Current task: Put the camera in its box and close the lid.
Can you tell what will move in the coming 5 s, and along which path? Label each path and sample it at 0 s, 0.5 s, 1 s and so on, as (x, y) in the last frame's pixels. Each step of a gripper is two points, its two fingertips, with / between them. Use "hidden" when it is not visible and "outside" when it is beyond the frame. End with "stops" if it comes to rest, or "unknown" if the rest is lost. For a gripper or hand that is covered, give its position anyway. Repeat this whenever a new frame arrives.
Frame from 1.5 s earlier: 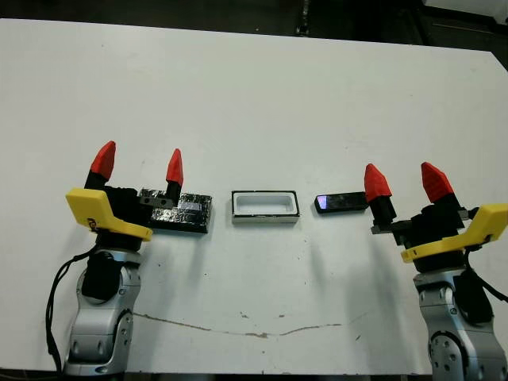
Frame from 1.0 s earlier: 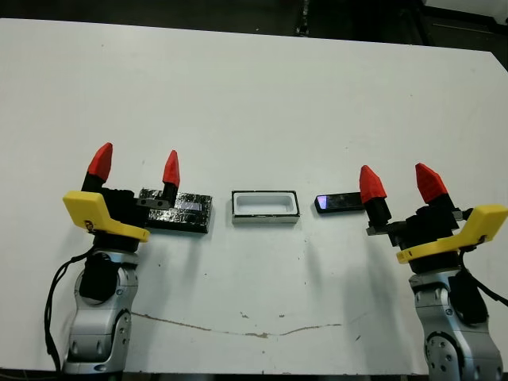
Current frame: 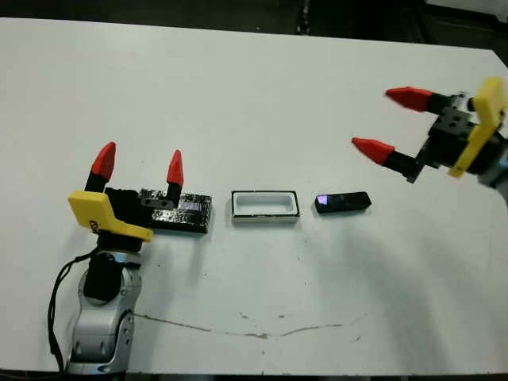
small black camera: (342, 202) (342, 202) (342, 202) (342, 202) (342, 202) (343, 206) (343, 200) (336, 169) (294, 167) (270, 173) (260, 179)
right gripper: (352, 140)/(386, 93) (347, 172)/(366, 126) (342, 204)/(345, 160) (336, 217)/(337, 174) (332, 221)/(332, 188) (329, 217)/(330, 195) (327, 207)/(329, 188) (319, 174)/(326, 155) (277, 173)/(282, 154) (253, 180)/(258, 160) (243, 186)/(247, 166)

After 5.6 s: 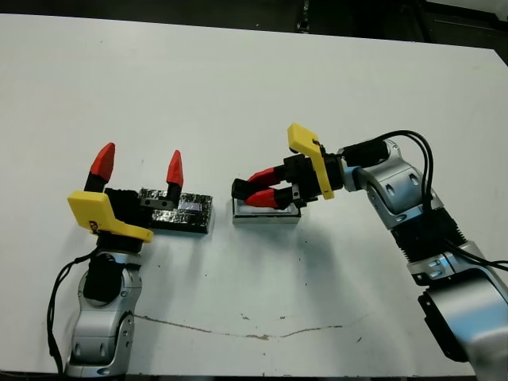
small black camera: (260, 194) (265, 196) (268, 198) (268, 200) (268, 203) stops
left gripper: (112, 142)/(177, 150) (112, 143)/(177, 150) (113, 143)/(178, 151) (113, 144)/(178, 152) (113, 144)/(179, 152) (113, 144)/(179, 152) (113, 144)/(179, 152) (114, 144)/(179, 151) (114, 143)/(179, 151) (112, 133)/(178, 148) (124, 105)/(177, 147)
right gripper: (245, 202)/(247, 182) (250, 204)/(252, 185) (253, 206)/(255, 188) (254, 208)/(255, 189) (253, 211)/(254, 192) (254, 217)/(254, 193) (256, 228)/(254, 194) (269, 230)/(265, 183) (290, 202)/(293, 149) (338, 180)/(358, 151) (375, 174)/(393, 169)

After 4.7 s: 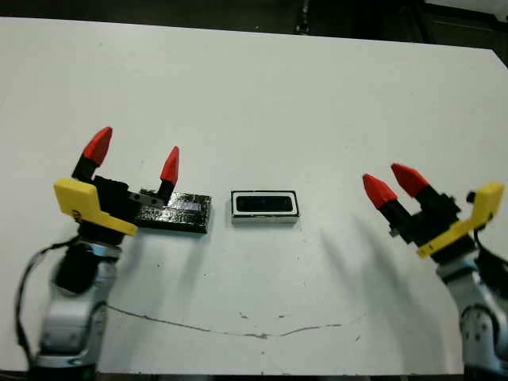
glossy black box lid: (172, 211) (172, 211) (172, 211) (172, 211) (172, 211) (172, 211) (172, 211) (174, 208) (175, 205) (181, 200) (207, 195)
left gripper: (110, 127)/(177, 146) (133, 90)/(176, 148) (162, 124)/(179, 182) (192, 159)/(181, 215) (194, 176)/(183, 230) (189, 189)/(176, 238) (182, 184)/(171, 234) (176, 186)/(173, 227) (172, 187)/(174, 220) (176, 184)/(181, 214) (199, 181)/(207, 210)
right gripper: (364, 175)/(392, 165) (383, 174)/(393, 172) (385, 173)/(393, 171) (387, 171)/(392, 170) (385, 172)/(390, 171) (383, 173)/(387, 171) stops

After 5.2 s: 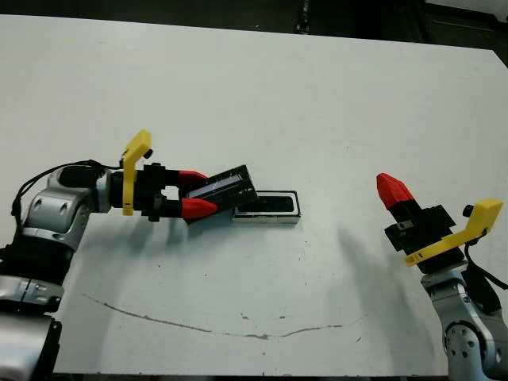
glossy black box lid: (217, 194) (226, 196) (234, 199) (241, 200) (252, 201) (263, 202) (272, 203) (275, 204) (274, 206) (269, 206) (267, 206)
left gripper: (209, 179)/(217, 209) (217, 182)/(225, 211) (226, 184)/(233, 214) (234, 185)/(240, 216) (246, 185)/(251, 216) (256, 185)/(261, 217) (267, 185)/(272, 217) (273, 187)/(277, 220) (275, 189)/(278, 222) (272, 189)/(275, 226) (255, 186)/(264, 230)

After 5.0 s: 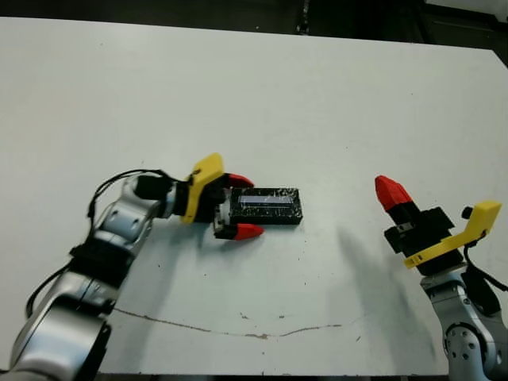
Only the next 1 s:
left gripper: (255, 186)/(264, 230) (199, 180)/(217, 222) (115, 144)/(163, 157)

